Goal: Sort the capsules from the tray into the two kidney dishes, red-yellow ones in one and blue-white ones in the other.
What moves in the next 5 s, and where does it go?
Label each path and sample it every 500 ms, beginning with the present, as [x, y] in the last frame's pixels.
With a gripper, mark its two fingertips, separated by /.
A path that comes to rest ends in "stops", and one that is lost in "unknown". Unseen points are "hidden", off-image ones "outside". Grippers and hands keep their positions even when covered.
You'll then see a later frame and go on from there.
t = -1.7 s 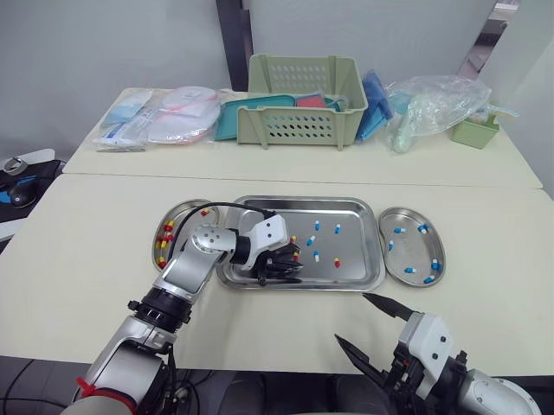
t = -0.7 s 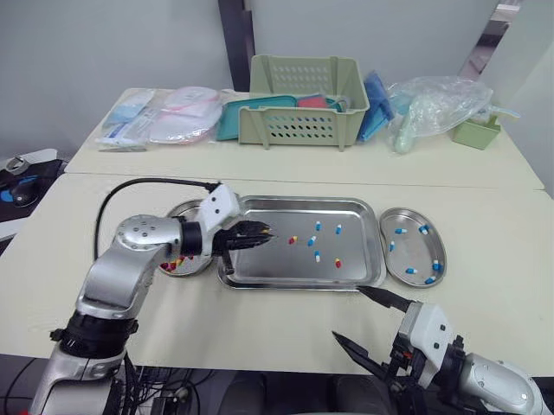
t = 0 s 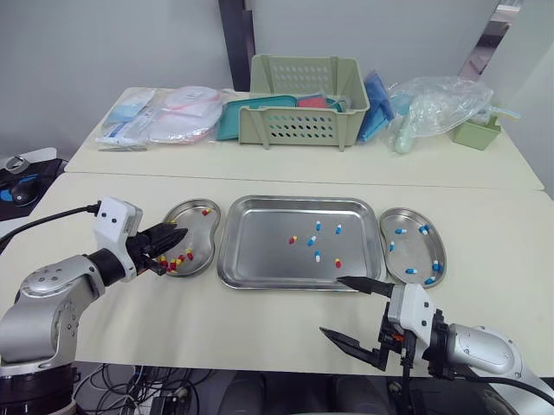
red-yellow capsule: [180, 230] [185, 244] [190, 259] [192, 268] [191, 269] [190, 270] [190, 270] [190, 270] hidden hidden hidden
left gripper: [177, 225]/[188, 229] [132, 247]/[153, 251] [87, 270]/[118, 274] [61, 293]/[100, 298] [63, 309]/[105, 315] [87, 303]/[126, 314] [136, 277]/[168, 298] [172, 245]/[199, 273] [235, 229]/[251, 266] [274, 227]/[286, 253] [284, 230]/[292, 248]
right gripper: [336, 278]/[319, 327] [370, 279]/[353, 324] [405, 279]/[388, 321] [457, 274]/[440, 314] [500, 267]/[484, 306] [455, 277]/[439, 321] [392, 291]/[373, 336] [382, 289]/[359, 327] [376, 285]/[349, 321] [375, 281]/[345, 316] [374, 280]/[343, 314]

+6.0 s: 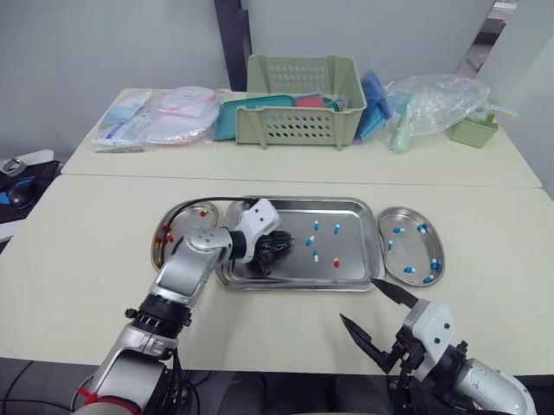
red-yellow capsule: [291, 239] [216, 222] hidden [171, 233] stops
left gripper: [292, 235]/[293, 243] [216, 220]/[221, 223] [185, 228]/[190, 230] [153, 220]/[190, 229] [101, 263]/[141, 270] [61, 298]/[103, 305] [87, 303]/[125, 319] [186, 300]/[205, 340] [220, 280]/[236, 323] [213, 280]/[230, 321] [217, 276]/[235, 319]
right gripper: [370, 278]/[339, 313] [351, 277]/[328, 318] [337, 273]/[321, 319] [337, 272]/[321, 318] [424, 262]/[407, 303] [494, 254]/[475, 290] [491, 253]/[474, 289] [490, 256]/[474, 293] [476, 260]/[459, 298] [407, 240]/[389, 279] [335, 248]/[321, 266]

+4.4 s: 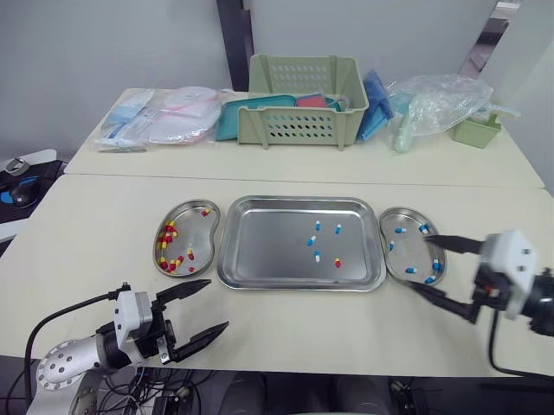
blue-white capsule: [316, 257] [316, 257] [316, 257] [315, 256] [314, 252] [357, 253] [406, 256] [404, 260] [402, 259] [404, 257] [406, 255]
left gripper: [212, 281]/[229, 322] [215, 277]/[233, 319] [219, 274]/[236, 318] [220, 274]/[237, 318] [221, 274]/[238, 319] [231, 275]/[244, 324] [244, 270]/[254, 322] [246, 268]/[256, 319] [186, 270]/[205, 311] [111, 273]/[140, 302] [36, 277]/[76, 292]
right gripper: [423, 238]/[404, 281] [339, 250]/[326, 270] [321, 250]/[308, 259] [316, 251]/[307, 258] [315, 248]/[309, 256] [359, 250]/[355, 257] [408, 253]/[403, 260] [433, 249]/[408, 262] [461, 249]/[436, 271] [491, 251]/[472, 282] [521, 252]/[509, 293]

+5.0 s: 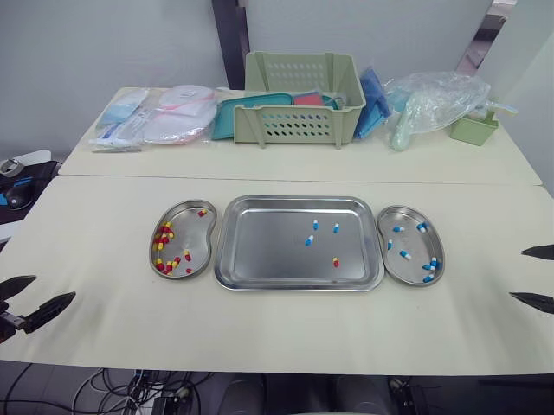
left gripper: [36, 277]/[76, 292] [117, 266]/[146, 294] [202, 265]/[224, 301] [214, 255]/[238, 289] [217, 251]/[241, 284] [218, 246]/[244, 280] [220, 249]/[246, 284] [222, 253]/[247, 289] stops
right gripper: [521, 252]/[509, 293] [516, 262]/[502, 302] [514, 274]/[500, 313] [514, 276]/[496, 313] [507, 275]/[488, 312] [502, 274]/[481, 311] [463, 257]/[445, 299] [408, 241]/[395, 282] [329, 238]/[319, 254] [308, 232]/[296, 245] [311, 235]/[300, 245]

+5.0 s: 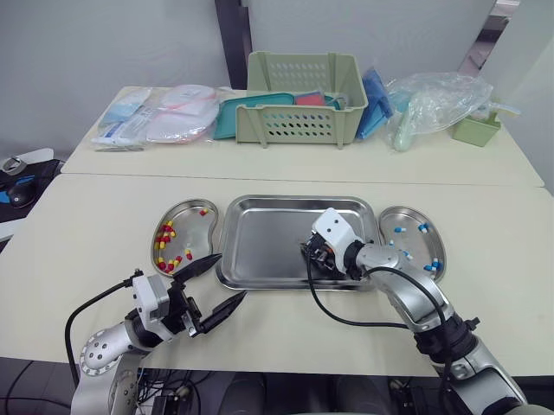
blue-white capsule: hidden hidden [319, 232] [385, 241] [403, 264] [402, 270] stops
left gripper: [222, 254]/[247, 290] [226, 257]/[249, 296] [230, 260]/[251, 302] [243, 262]/[258, 308] [245, 266]/[260, 315] [232, 262]/[249, 307] [216, 254]/[236, 296] [139, 267]/[169, 295] [48, 289]/[89, 303] [84, 297]/[120, 319] [191, 285]/[216, 321]
right gripper: [311, 235]/[300, 245] [314, 231]/[305, 240] [316, 227]/[310, 236] [386, 236]/[376, 243] [419, 243]/[401, 253] [437, 242]/[414, 257] [454, 238]/[428, 259] [479, 245]/[456, 276] [502, 257]/[486, 296] [503, 259]/[486, 297] [503, 267]/[487, 305]

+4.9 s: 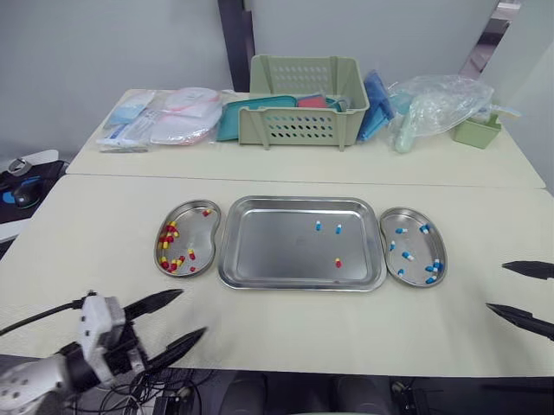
blue-white capsule: [317, 226] [317, 226] [317, 226] [317, 226] [317, 226] hidden hidden [317, 214] [394, 243] [428, 258] [435, 262]
left gripper: [183, 290]/[208, 327] [221, 264]/[247, 297] [230, 265]/[255, 298] [234, 265]/[258, 298] [239, 265]/[262, 299] [240, 263]/[263, 297] [242, 262]/[264, 297] [246, 265]/[267, 303] [266, 271]/[278, 320] [266, 272]/[278, 322] [210, 283]/[229, 323]
right gripper: [502, 265]/[486, 303] [509, 272]/[491, 311] [422, 253]/[404, 296] [354, 230]/[329, 258] [329, 221]/[309, 236] [320, 218]/[307, 229] [313, 215]/[307, 222] [319, 212]/[313, 216] [396, 241]/[390, 245] [430, 247]/[409, 256] [444, 248]/[420, 268]

